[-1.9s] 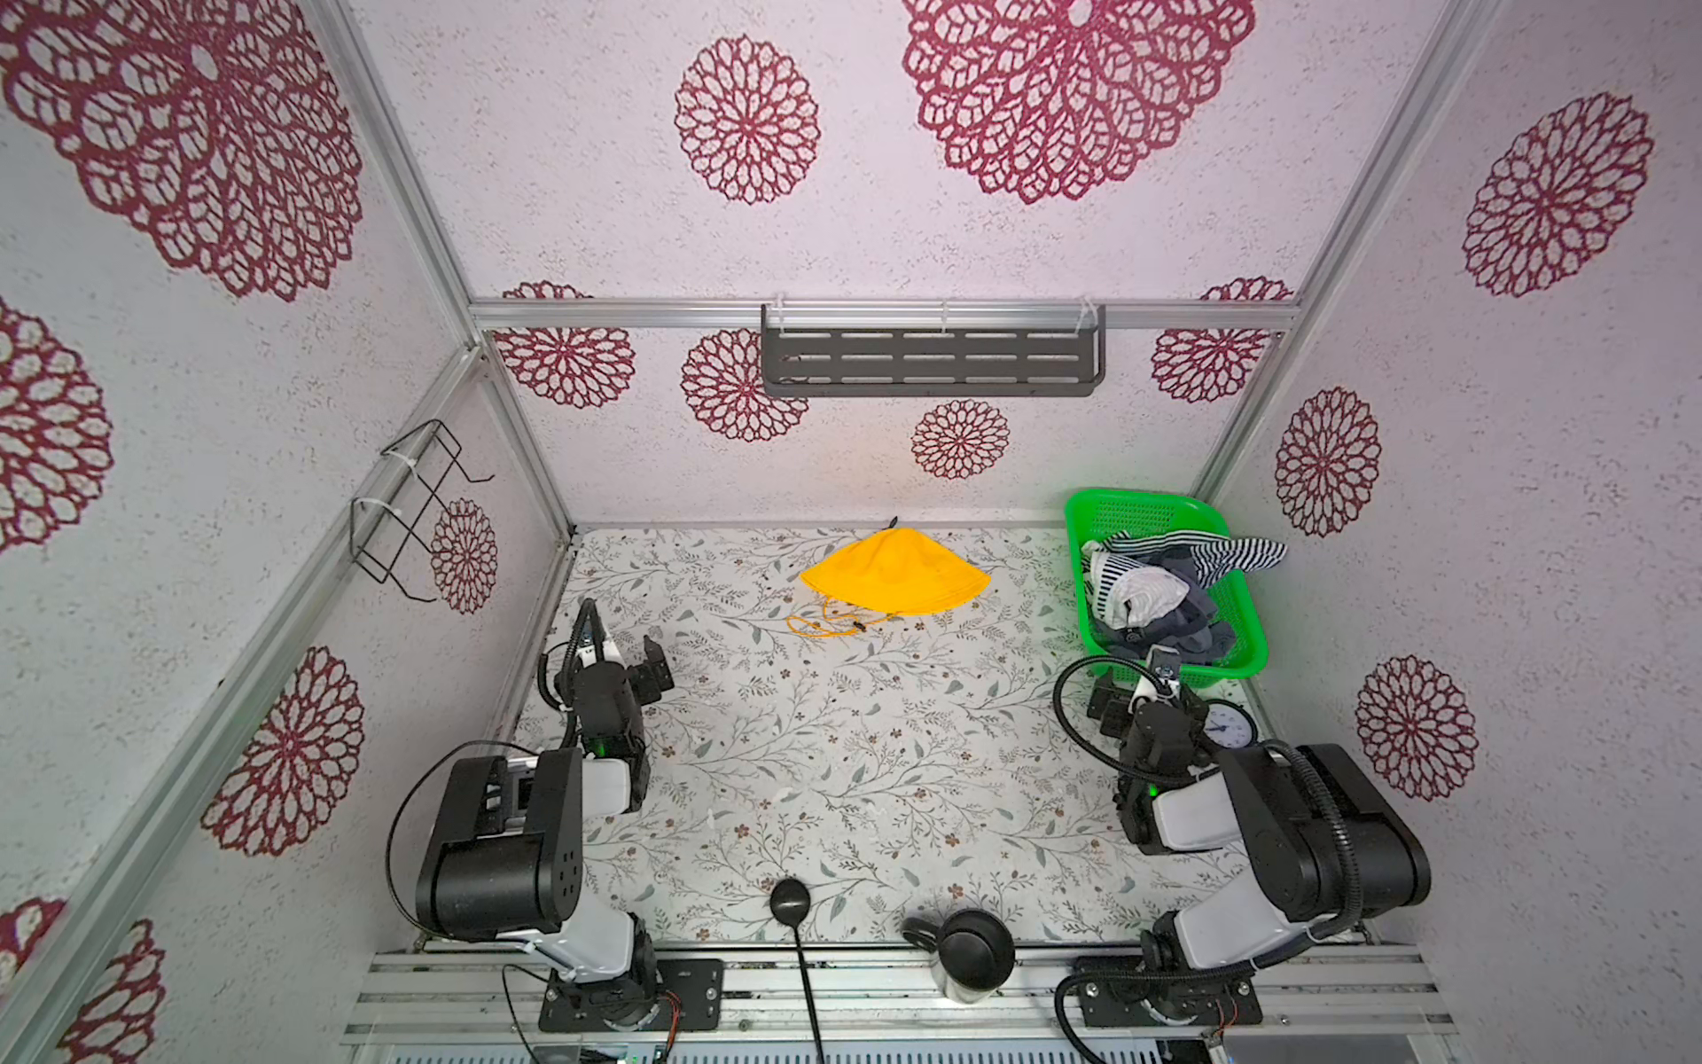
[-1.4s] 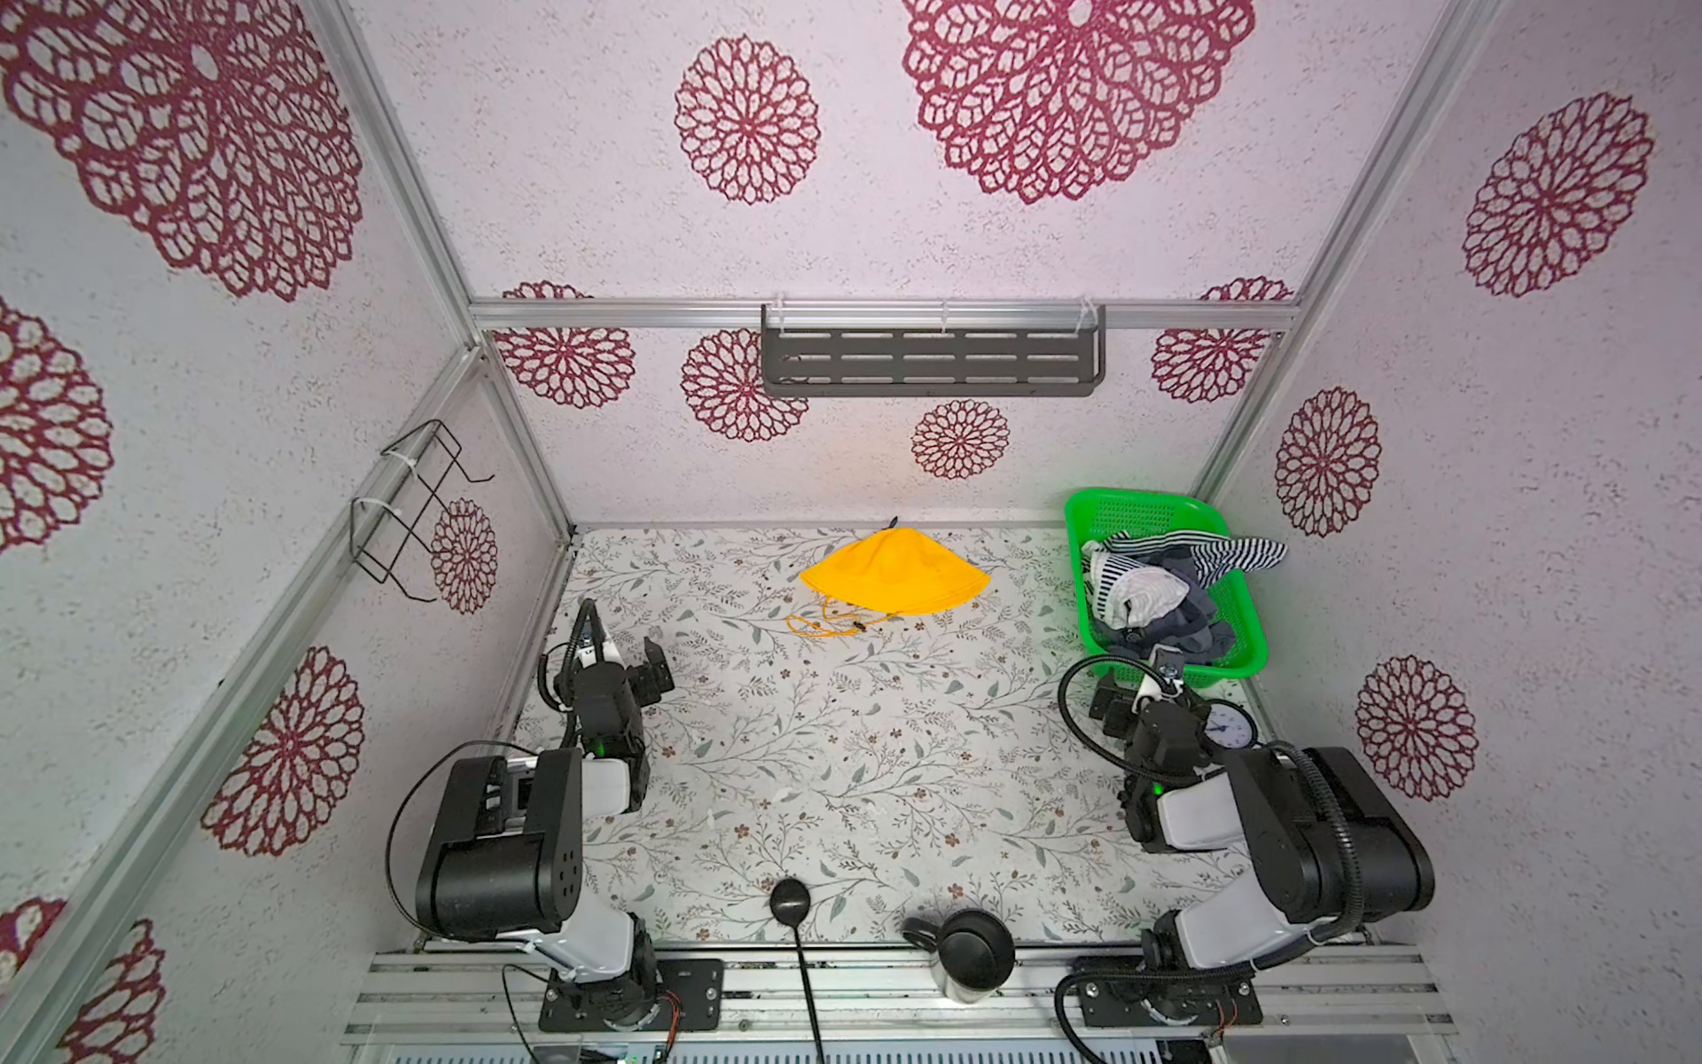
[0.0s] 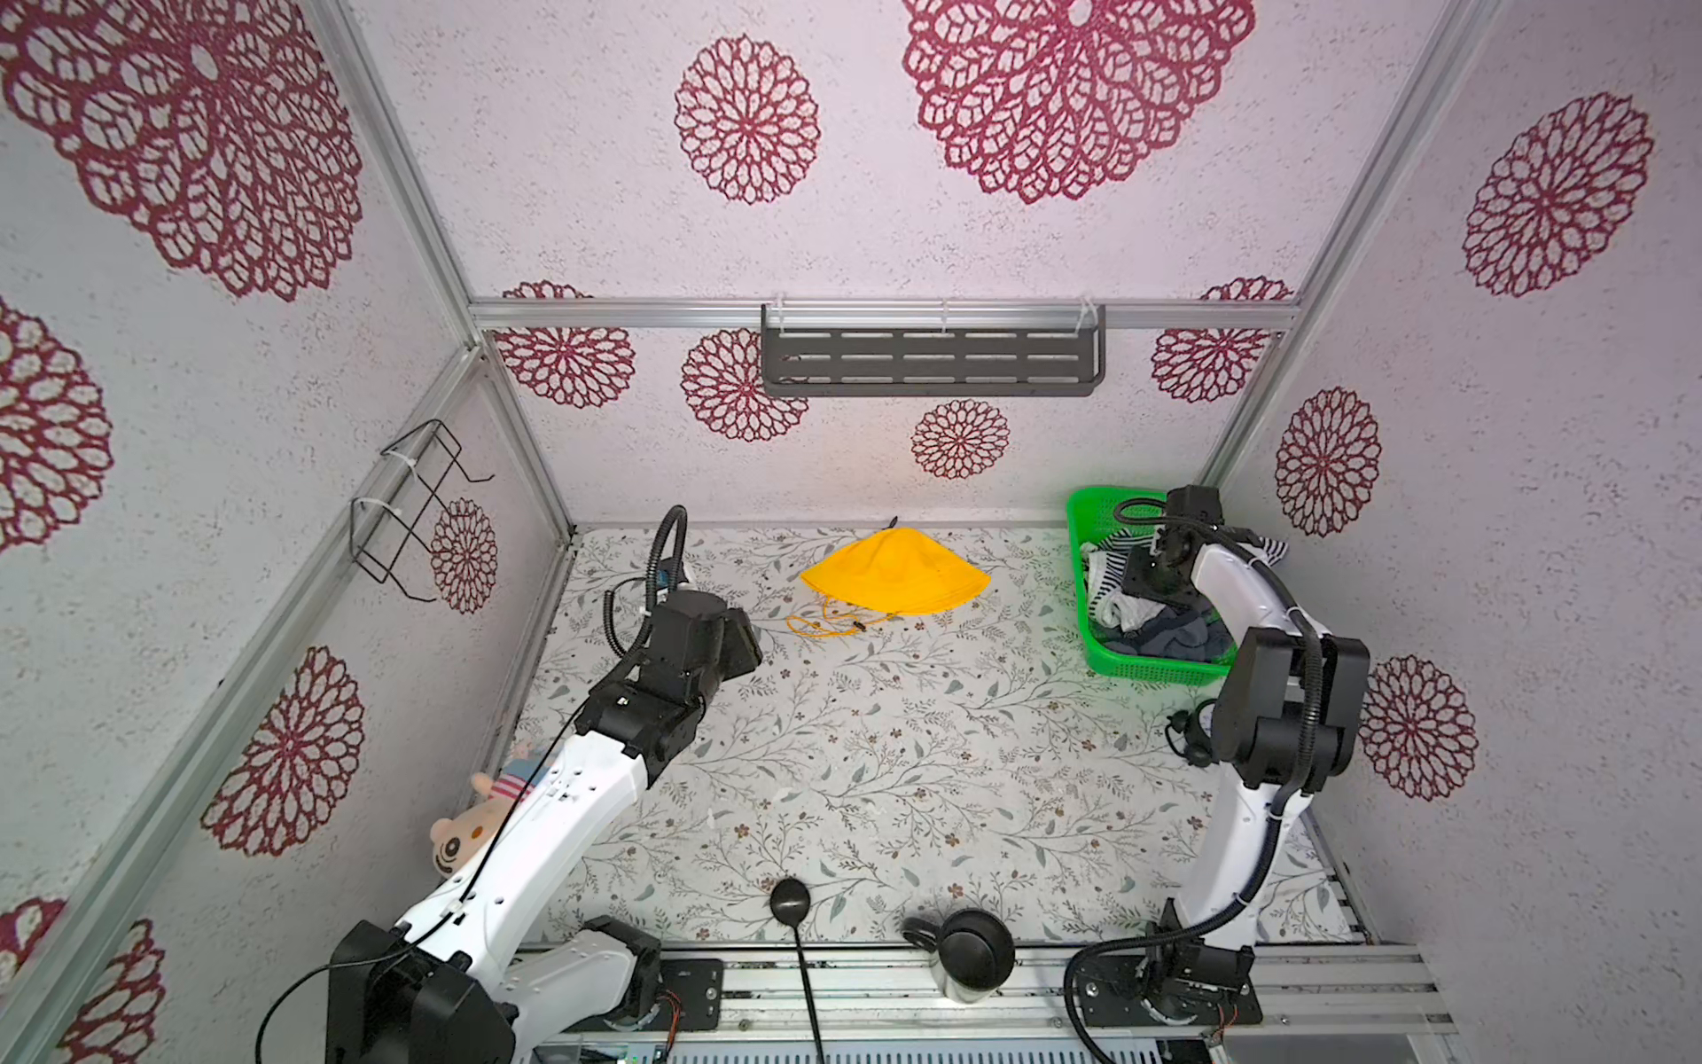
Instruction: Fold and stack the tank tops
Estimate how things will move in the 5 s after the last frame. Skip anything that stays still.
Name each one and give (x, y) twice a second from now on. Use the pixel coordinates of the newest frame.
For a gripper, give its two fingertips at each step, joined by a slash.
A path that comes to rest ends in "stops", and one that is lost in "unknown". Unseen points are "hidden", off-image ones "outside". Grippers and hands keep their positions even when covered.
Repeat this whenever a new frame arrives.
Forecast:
navy and white striped tank top: (1165, 569) (1156, 552) (1126, 512) (980, 549) (902, 605) (890, 661) (889, 680) (891, 678) (886, 681) (820, 690) (799, 695)
left gripper: (739, 638)/(755, 662) (753, 638)/(769, 665) (764, 634)/(778, 663) (759, 633)/(769, 669) (769, 647)/(777, 683) (791, 669)/(799, 701) (842, 682)/(852, 710) (881, 682)/(888, 701) (863, 662)/(867, 675) (750, 664)/(750, 675) (725, 711)/(732, 735)
right gripper: (1128, 583)/(1138, 567) (1148, 547)/(1151, 536) (1139, 485)/(1141, 472) (1024, 483)/(1026, 472) (943, 531)/(946, 519) (902, 600)/(905, 585) (965, 648)/(980, 624) (1011, 674)/(1032, 647) (1016, 684)/(1039, 657) (972, 697)/(994, 670) (914, 709)/(924, 682)

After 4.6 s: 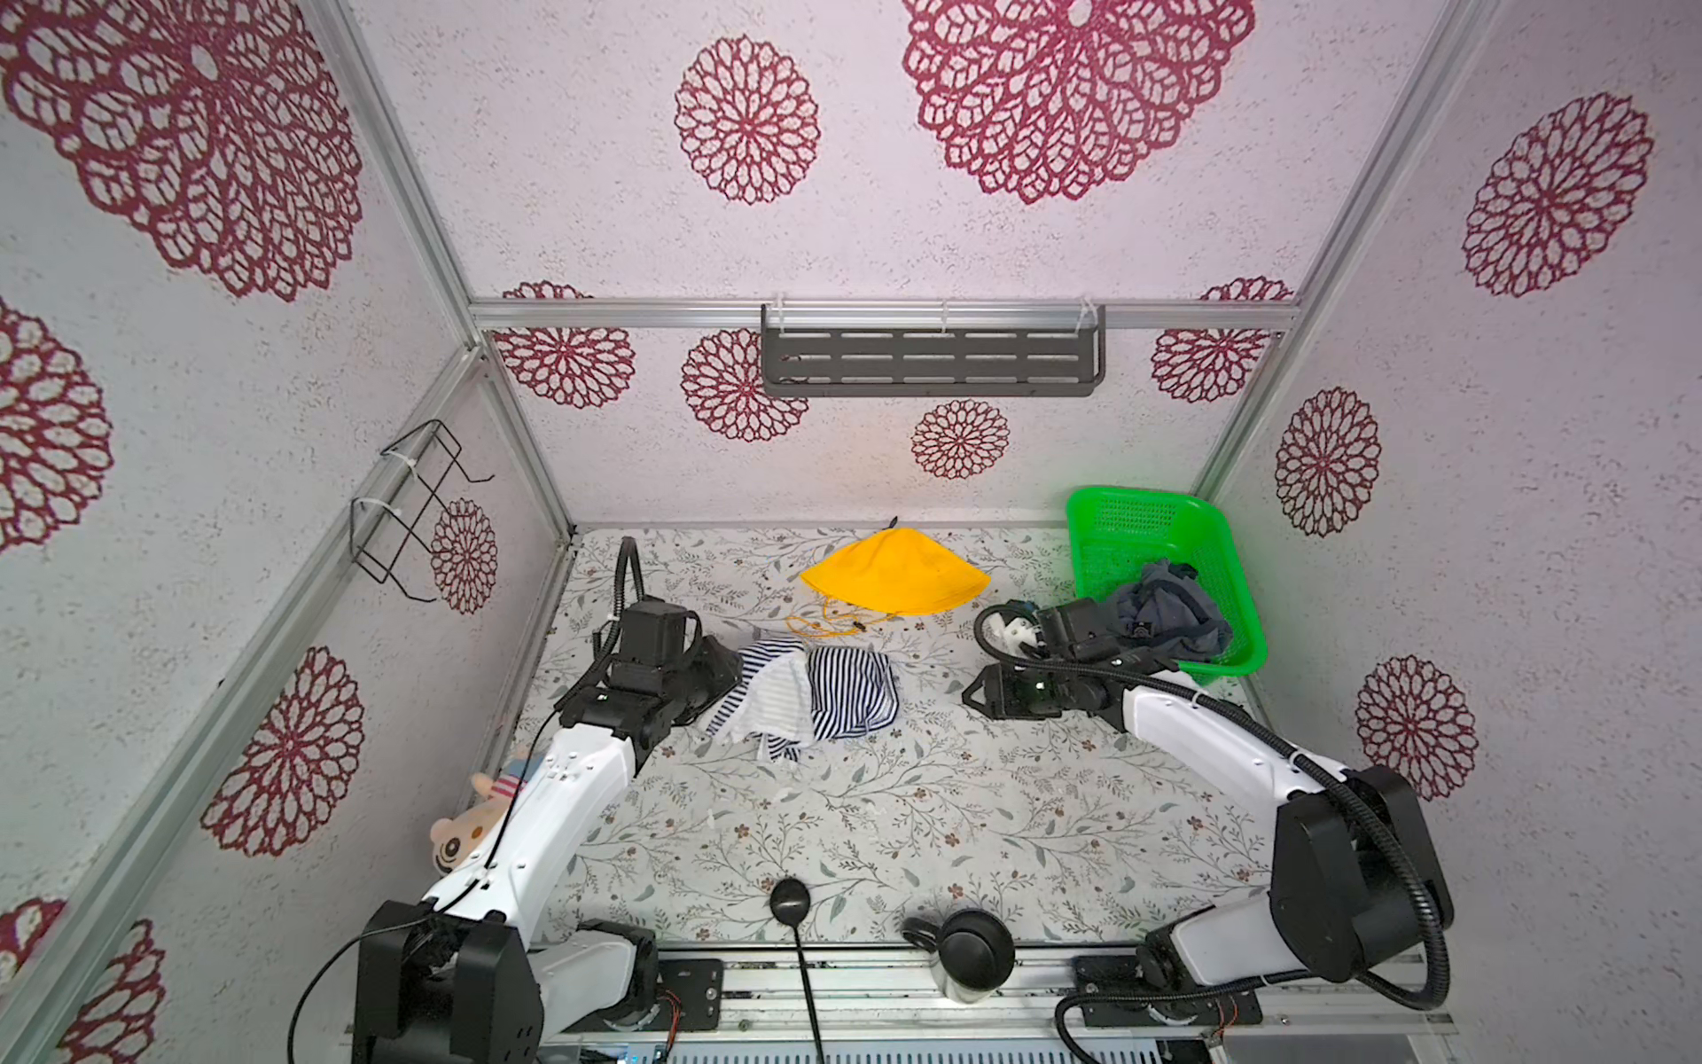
left gripper: (729, 668)/(729, 678) (724, 718)/(733, 743) (764, 756)/(777, 779) (777, 739)/(785, 753) (736, 702)/(739, 712) (676, 622)/(684, 638) (684, 551)/(705, 582) (778, 732)/(793, 750) (790, 771)/(814, 763) stops
right gripper: (963, 700)/(984, 673) (906, 710)/(915, 683) (884, 701)/(888, 684) (889, 692)/(892, 681) (887, 684)/(889, 674) (887, 694)/(891, 682) (893, 719)/(902, 704) (955, 709)/(971, 685) (961, 718)/(976, 694) stops

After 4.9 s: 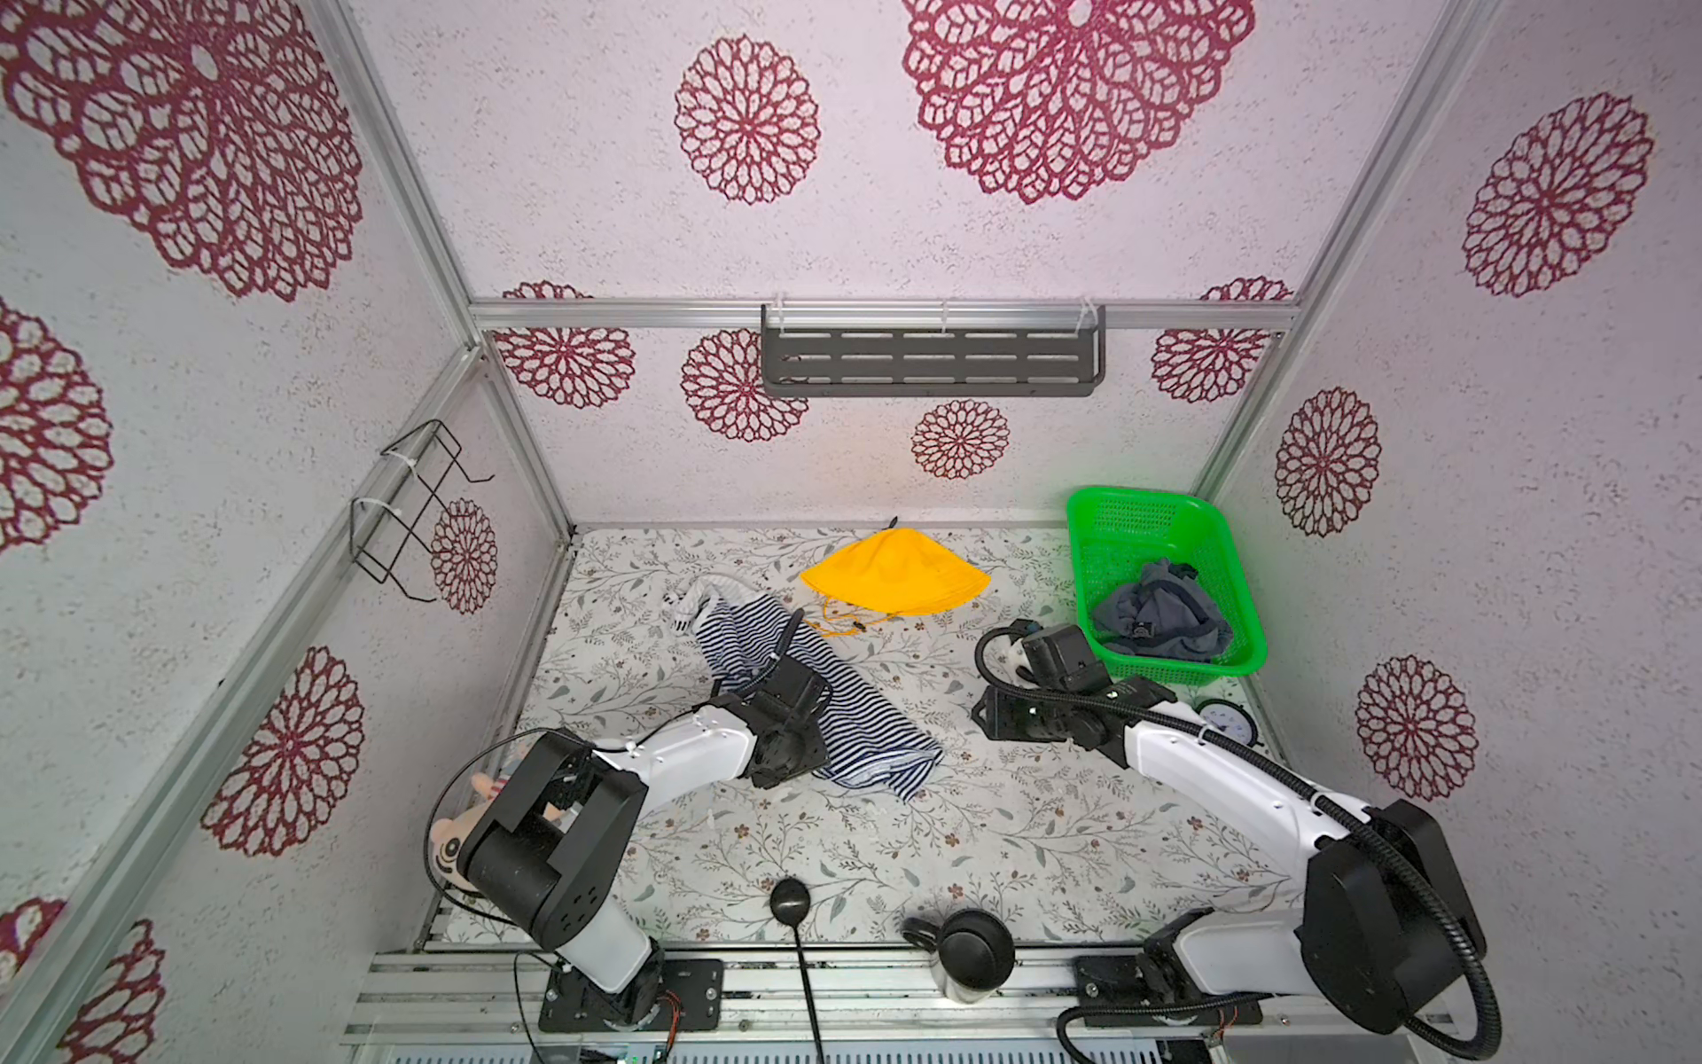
navy and white striped tank top: (806, 692) (806, 692) (807, 692) (812, 692) (806, 696) (807, 696) (834, 684) (861, 671) (877, 685) (880, 729) (889, 734)
left gripper: (792, 774)/(819, 763) (798, 779)/(821, 769) (806, 767)/(819, 762) (808, 730)/(817, 725) (789, 696)/(797, 691) (773, 680)/(781, 674) (779, 683)/(785, 677) (784, 687)/(790, 679) (787, 724)/(793, 717) (787, 801)/(795, 795) (785, 818)/(807, 808)
right gripper: (971, 718)/(987, 694) (973, 718)/(989, 694) (969, 730)/(983, 706) (950, 775)/(960, 749) (901, 790)/(906, 768) (877, 779)/(880, 768) (916, 744)/(918, 734) (955, 710)/(956, 699) (982, 720)/(981, 708) (994, 781)/(991, 767) (1032, 752)/(1036, 727)

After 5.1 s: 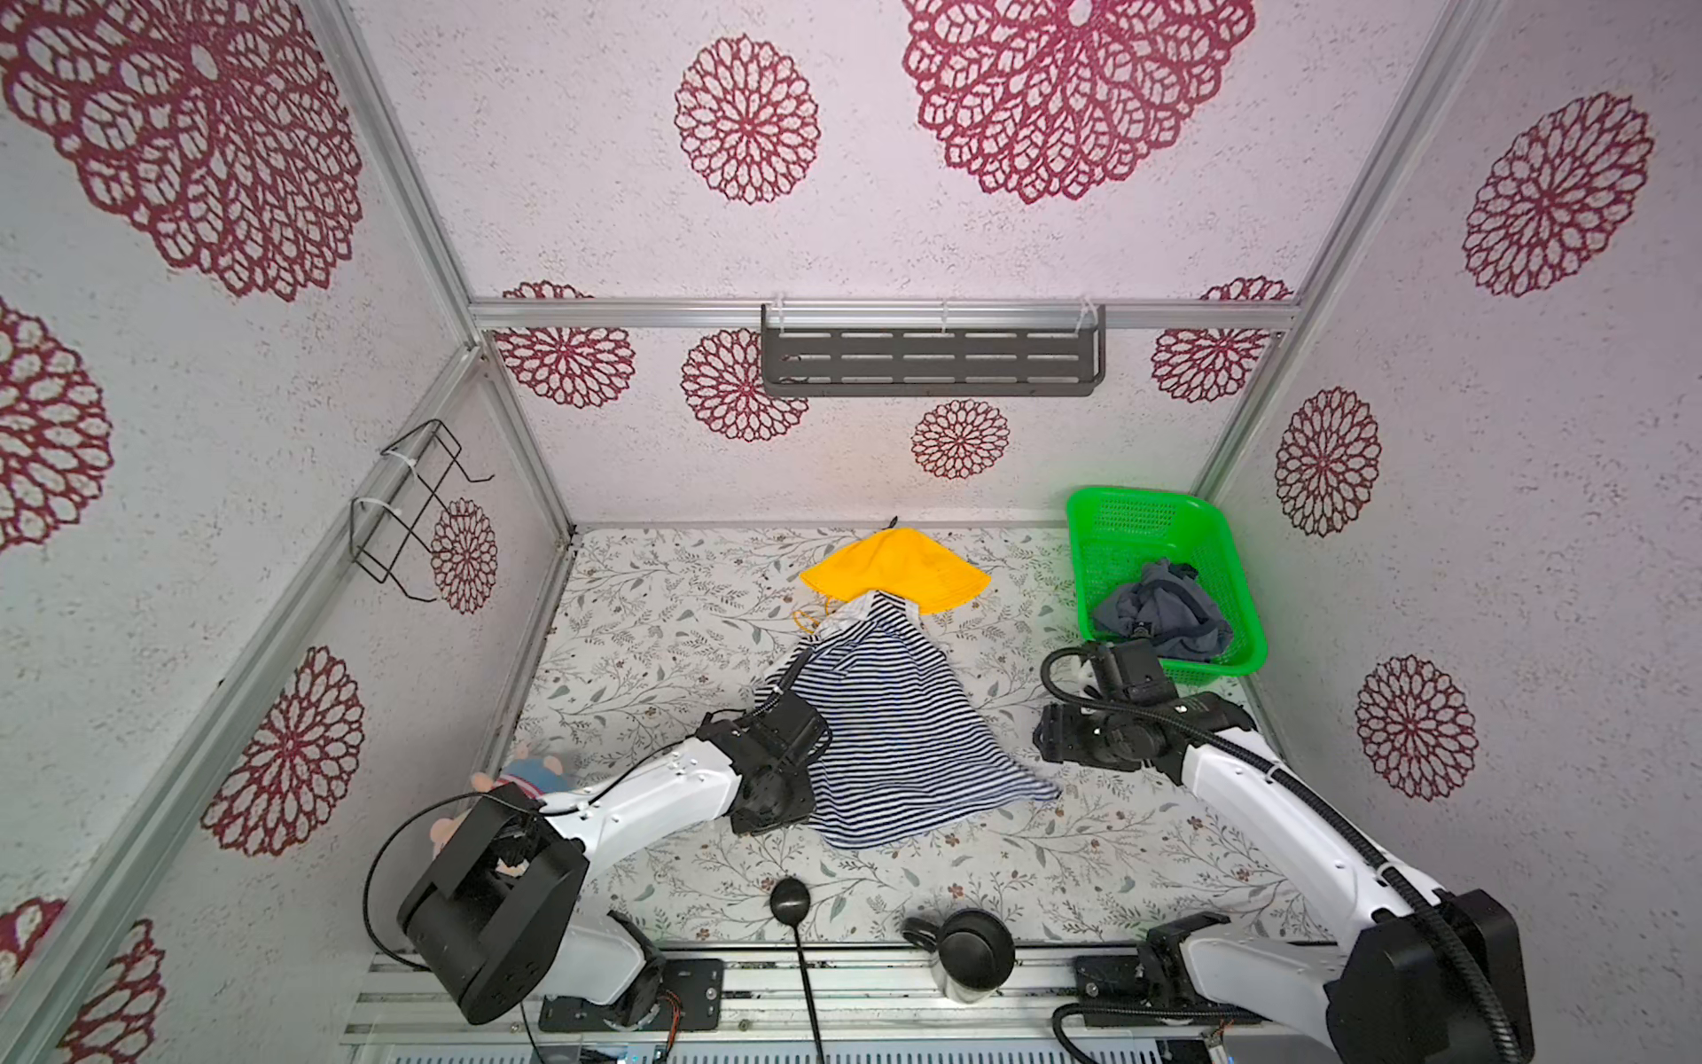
left gripper: (784, 819)/(808, 809) (793, 788)/(817, 778) (785, 789)/(808, 777) (771, 797)/(793, 784) (779, 793)/(800, 779) (794, 765)/(804, 760) (818, 691)/(829, 688) (823, 694)/(849, 691) (770, 732)/(785, 717) (774, 718)/(787, 705) (774, 718)/(787, 705)
right gripper: (1037, 747)/(1042, 721) (1011, 756)/(1014, 732) (986, 744)/(988, 721) (962, 725)/(962, 704) (962, 727)/(962, 706) (978, 728)/(976, 707) (988, 726)/(985, 705) (995, 729)/(992, 708) (995, 734)/(992, 710) stops

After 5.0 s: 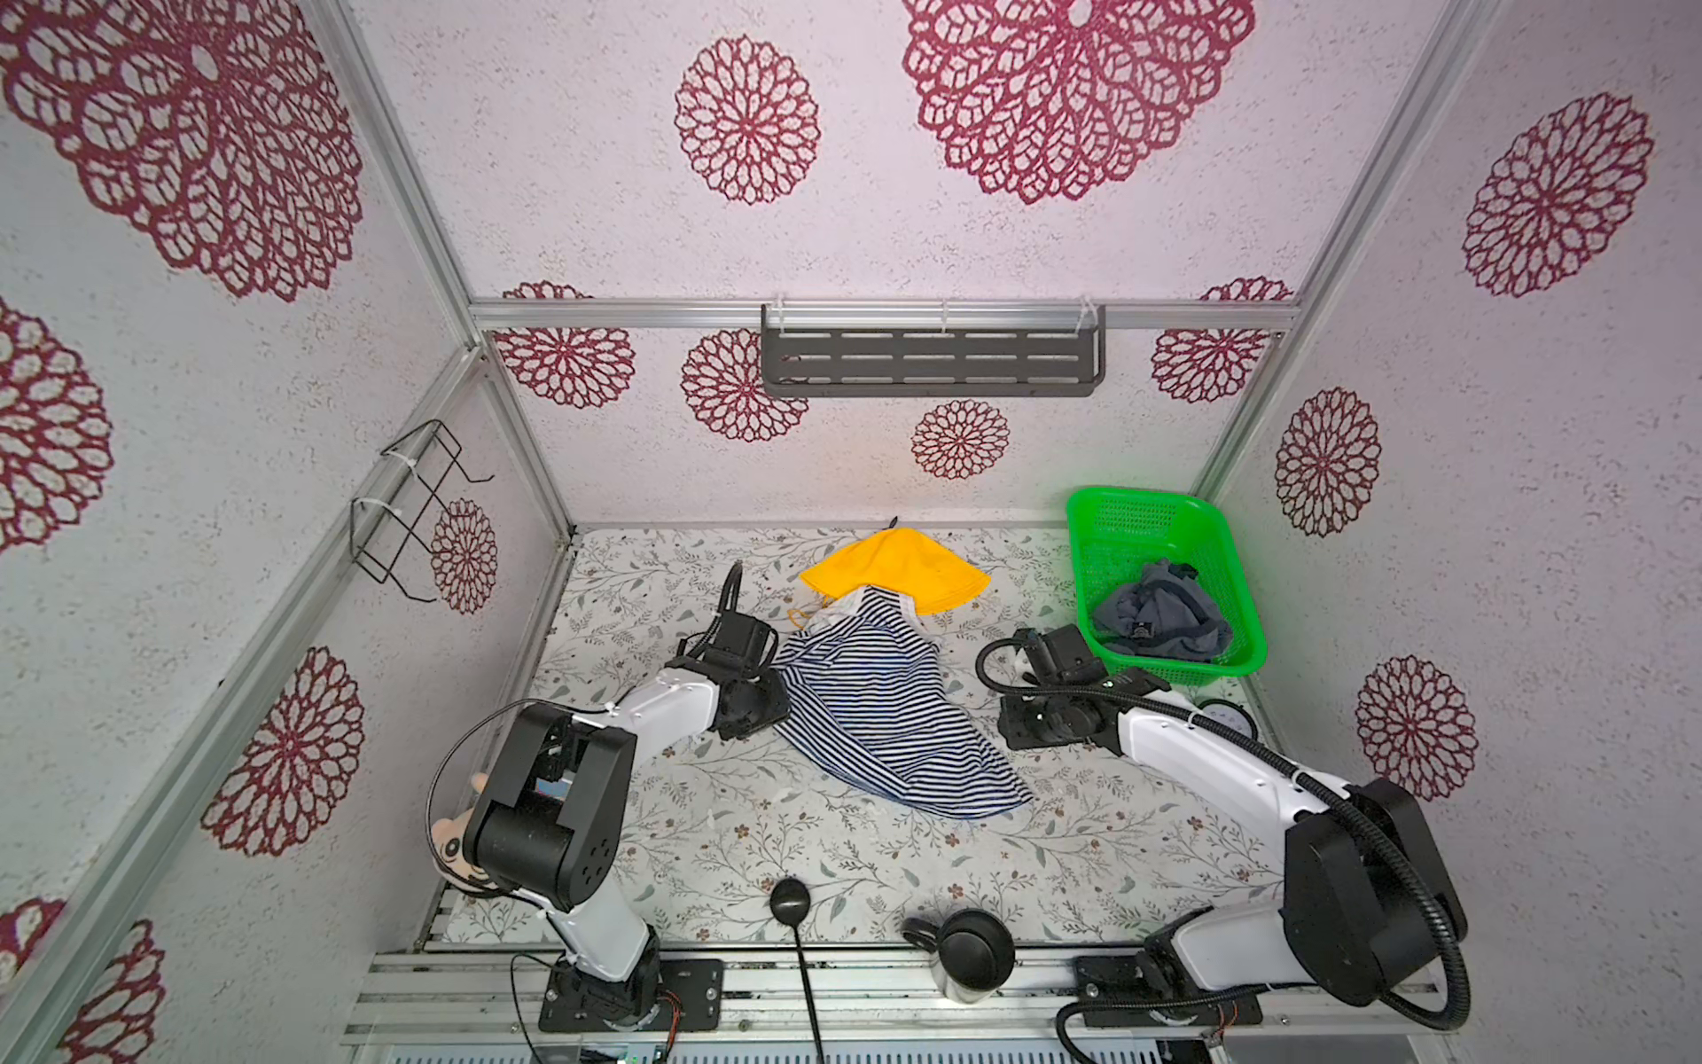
navy and white striped tank top: (883, 713) (883, 713) (882, 713) (878, 716) (875, 713) (875, 713) (875, 711) (878, 705) (830, 495) (846, 484) (837, 476)
left gripper: (774, 718)/(787, 705) (776, 710)/(784, 702) (768, 711)/(776, 703) (763, 726)/(771, 718) (745, 726)/(753, 716) (750, 713)/(761, 702) (746, 715)/(755, 706) (742, 697)/(750, 689) (684, 372)/(686, 359) (617, 354)/(620, 338) (623, 365)/(625, 351)
right gripper: (1005, 739)/(1003, 716) (1045, 739)/(1045, 713) (1029, 792)/(1031, 769) (1013, 787)/(1013, 771) (1016, 785)/(1016, 774) (1018, 785)/(1018, 774) (1020, 769)/(1020, 759) (1029, 729)/(1029, 718) (1021, 455)/(1021, 444) (1117, 380)/(1117, 367) (1080, 383)/(1080, 370)

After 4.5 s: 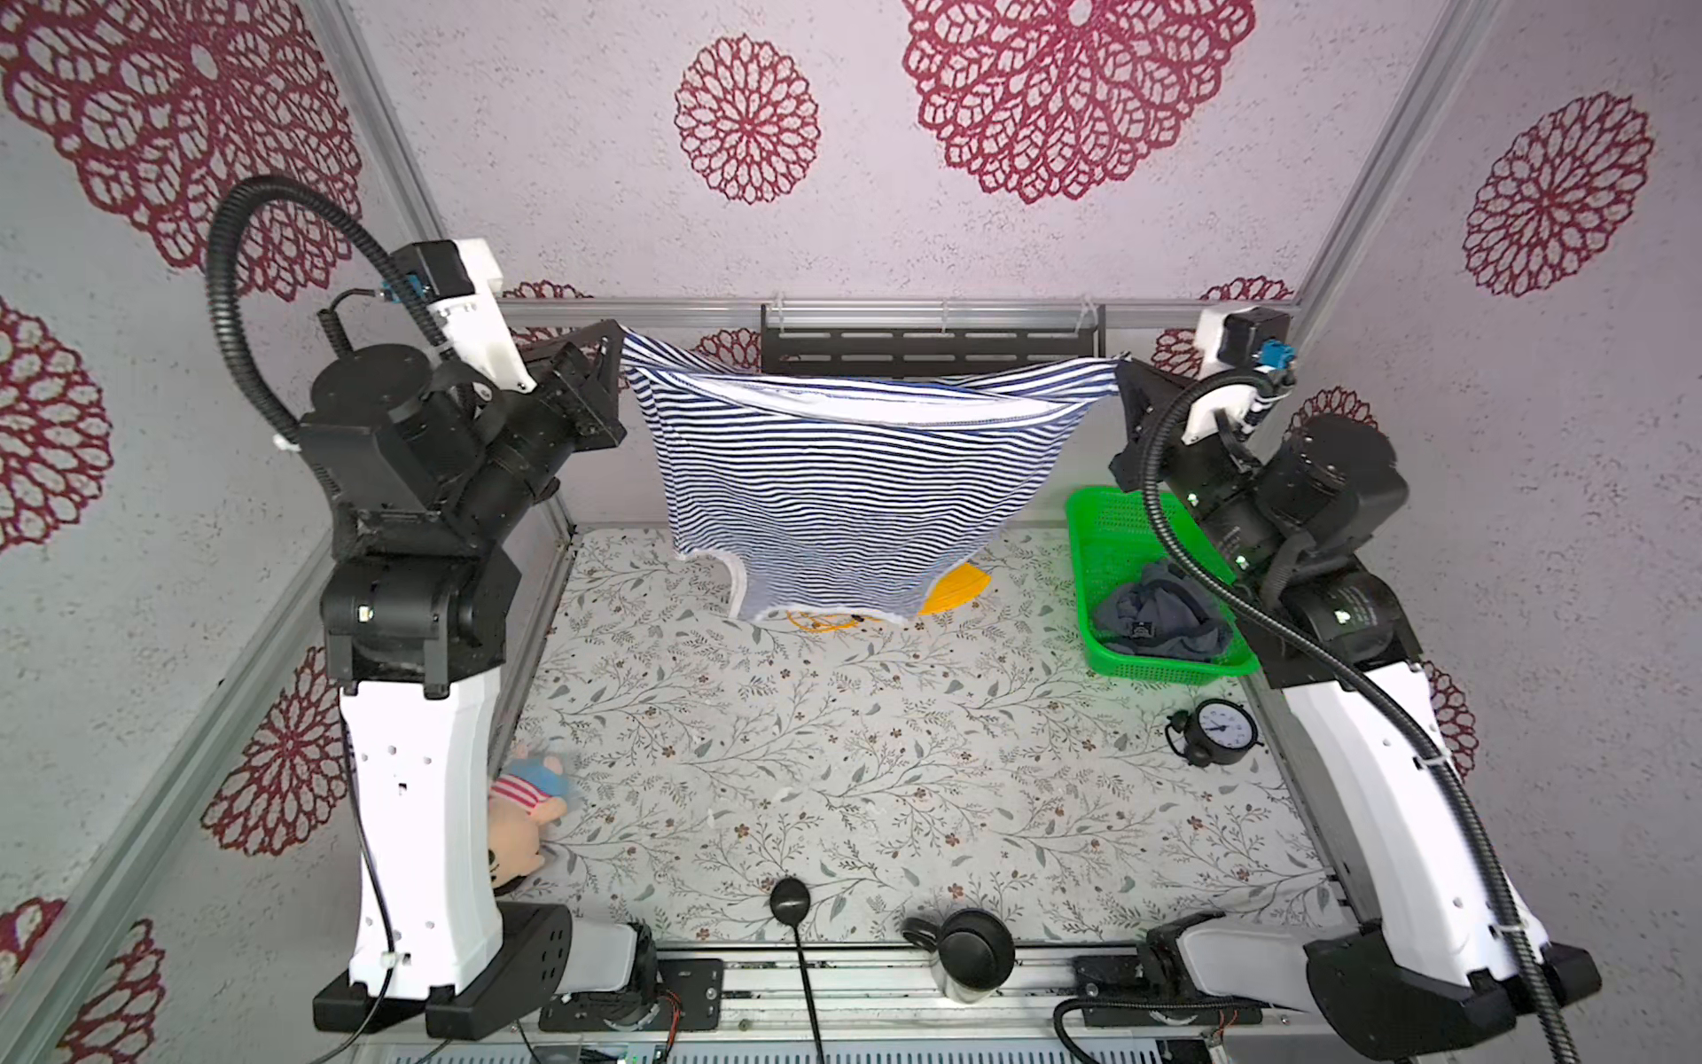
navy and white striped tank top: (846, 484) (837, 476) (828, 469) (832, 511) (859, 676) (870, 742) (870, 742) (869, 741) (869, 733) (868, 725) (867, 718)
left gripper: (617, 354)/(620, 338) (623, 365)/(625, 351) (628, 376)/(631, 364) (636, 489)/(638, 479) (708, 712)/(733, 667) (743, 722)/(775, 672) (750, 601)/(760, 577) (762, 612)/(770, 599) (766, 615)/(775, 603) stops
right gripper: (1117, 380)/(1117, 367) (1080, 383)/(1080, 370) (1044, 385)/(1044, 374) (1034, 452)/(1034, 442) (1038, 627)/(1067, 658) (1037, 672)/(1065, 714) (1002, 714)/(1007, 741) (1000, 759)/(1003, 785) (1002, 750)/(1005, 775) (1004, 741)/(1007, 764) (1005, 734)/(1008, 755)

